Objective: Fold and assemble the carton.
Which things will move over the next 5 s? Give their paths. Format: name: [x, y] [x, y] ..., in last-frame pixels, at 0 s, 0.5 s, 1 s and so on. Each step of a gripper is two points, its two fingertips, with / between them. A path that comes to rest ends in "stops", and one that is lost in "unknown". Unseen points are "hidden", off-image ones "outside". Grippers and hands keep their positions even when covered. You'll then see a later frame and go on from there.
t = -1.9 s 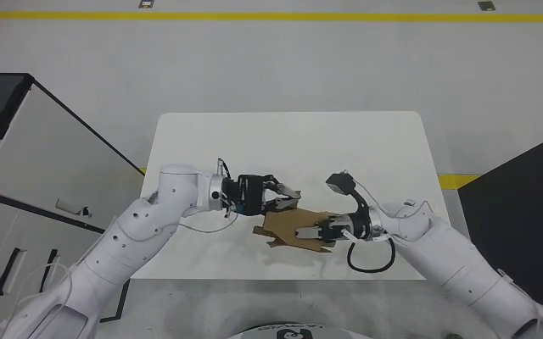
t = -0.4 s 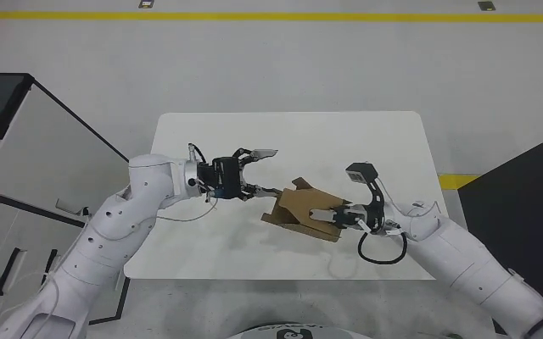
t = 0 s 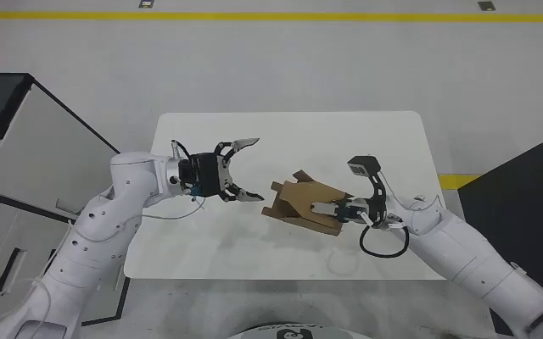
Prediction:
brown cardboard carton: [308, 204] [307, 203] [305, 201] [315, 183] [318, 176] [316, 180] [316, 181] [315, 181] [312, 182] [309, 181] [307, 181]
left gripper: [260, 138]/[265, 199] [261, 140]/[265, 201] [261, 140]/[265, 201] [261, 140]/[265, 201] [259, 139]/[263, 200] [250, 139]/[255, 196] [249, 154]/[252, 186] [248, 169]/[248, 176] [255, 181]/[255, 183] [265, 186]/[265, 188] [270, 186]/[270, 188]
right gripper: [311, 207]/[312, 209] [310, 205]/[311, 208] [307, 203]/[309, 206] [315, 176]/[317, 179] [317, 167]/[319, 169] [315, 173]/[317, 176] [316, 174]/[317, 177] [316, 175]/[318, 178] [314, 176]/[316, 178] [312, 175]/[314, 178] [309, 177]/[311, 180]

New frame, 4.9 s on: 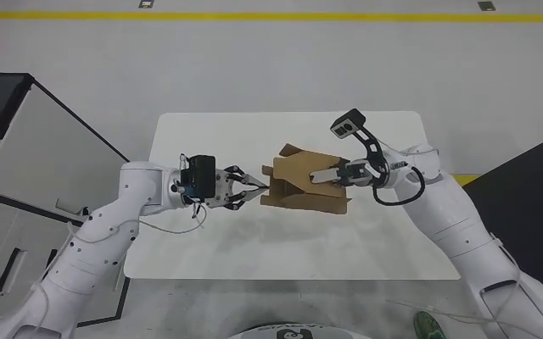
right gripper: [310, 177]/[311, 180] [308, 178]/[310, 180] [309, 178]/[310, 181] [309, 177]/[311, 180] [305, 179]/[307, 182] [304, 183]/[306, 186] [302, 187]/[304, 189] [298, 189]/[300, 191] stops

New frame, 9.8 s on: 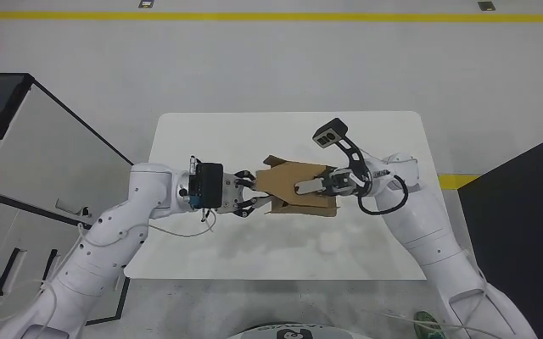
brown cardboard carton: [300, 186] [299, 185] [299, 183] [303, 180] [306, 176] [308, 169] [304, 169] [303, 174] [302, 177] [300, 179] [298, 180]
left gripper: [277, 194]/[277, 197] [275, 190]/[275, 192] [272, 186]/[272, 188] [266, 178]/[266, 180] [260, 171]/[260, 173] [263, 176]/[263, 178] [275, 183]/[275, 185] [280, 187]/[280, 188] [283, 189]/[283, 191] [287, 192]/[287, 193] [290, 194]/[290, 195]
right gripper: [294, 188]/[296, 191] [297, 186]/[299, 188] [301, 183]/[302, 186] [305, 180]/[307, 182] [309, 175]/[311, 177] [311, 164]/[312, 167] [306, 163]/[307, 166] [304, 170]/[306, 173] [304, 175]/[306, 177] [302, 177]/[304, 179] [300, 178]/[302, 181]

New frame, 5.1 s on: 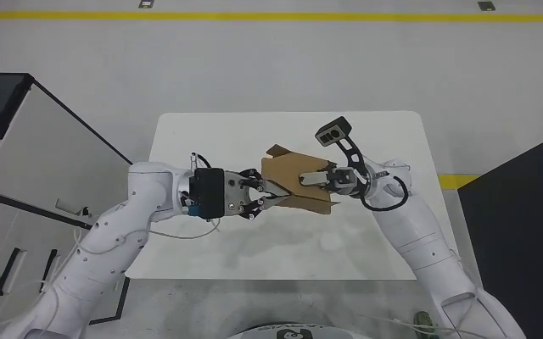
brown cardboard carton: [298, 181] [299, 181] [299, 182] [300, 182] [300, 184] [303, 182] [306, 182] [302, 188] [297, 194] stops
left gripper: [291, 194]/[291, 196] [289, 194]/[289, 196] [287, 194]/[287, 196] [285, 194]/[285, 196] [294, 203]/[294, 204] [286, 193]/[286, 195] [278, 180]/[278, 182] [281, 178]/[281, 180] [291, 187]/[291, 189] [295, 191]/[295, 193] [296, 188]/[296, 190]
right gripper: [300, 179]/[301, 181] [301, 180]/[303, 182] [302, 181]/[304, 183] [304, 181]/[305, 184] [303, 184]/[305, 186] [307, 180]/[309, 183] [310, 180]/[312, 183] [302, 185]/[304, 187] [294, 190]/[296, 193] stops

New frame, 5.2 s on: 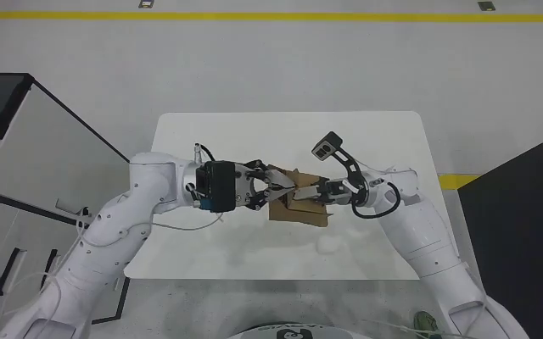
left gripper: [296, 186]/[296, 187] [280, 168]/[280, 170] [277, 168]/[277, 169] [279, 170]/[279, 172] [273, 162]/[273, 163] [271, 164]/[271, 166] [277, 175]/[277, 177] [281, 180]/[281, 182] [280, 177]/[280, 180] stops

